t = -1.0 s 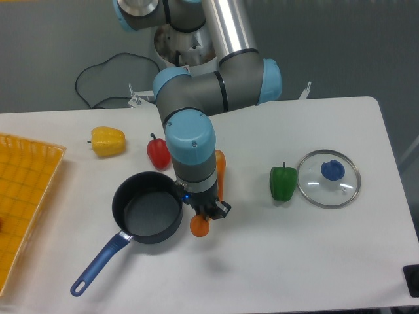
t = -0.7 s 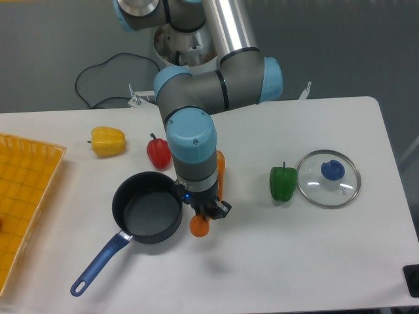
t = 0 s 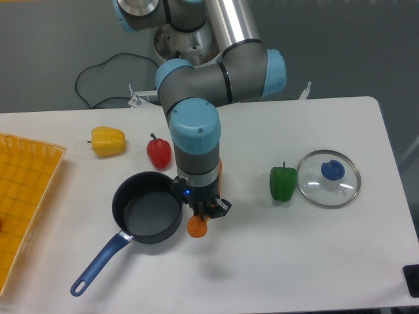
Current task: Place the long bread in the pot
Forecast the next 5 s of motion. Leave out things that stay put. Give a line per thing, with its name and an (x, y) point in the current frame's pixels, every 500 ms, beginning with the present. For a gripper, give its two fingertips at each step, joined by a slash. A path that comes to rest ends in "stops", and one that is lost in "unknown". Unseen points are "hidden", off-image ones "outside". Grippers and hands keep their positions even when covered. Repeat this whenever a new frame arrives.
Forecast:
long orange bread: (206, 194) (203, 196) (202, 197) (192, 200) (181, 205) (169, 208) (158, 213) (152, 217) (149, 220) (146, 220) (145, 220)
gripper: (204, 216)/(200, 214) (200, 221)/(196, 219) (200, 222)/(196, 220) (189, 225)/(185, 223) (176, 232)/(170, 230) (165, 236)/(158, 234) (156, 240)/(150, 238) (151, 245)/(144, 243) (147, 247)/(141, 245) (144, 247)/(138, 244) (142, 247)/(136, 245)

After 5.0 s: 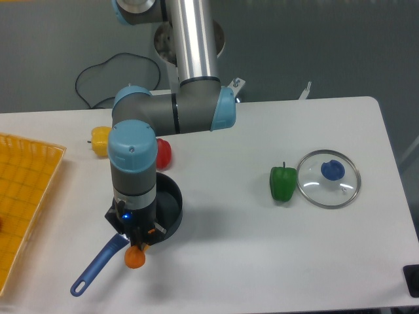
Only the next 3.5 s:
gripper: (142, 247)/(136, 245) (143, 242)/(138, 239) (140, 238)/(135, 236) (140, 239)/(135, 236) (150, 244)/(128, 232) (158, 244)/(126, 227) (172, 235)/(140, 218) (194, 213)/(172, 189)

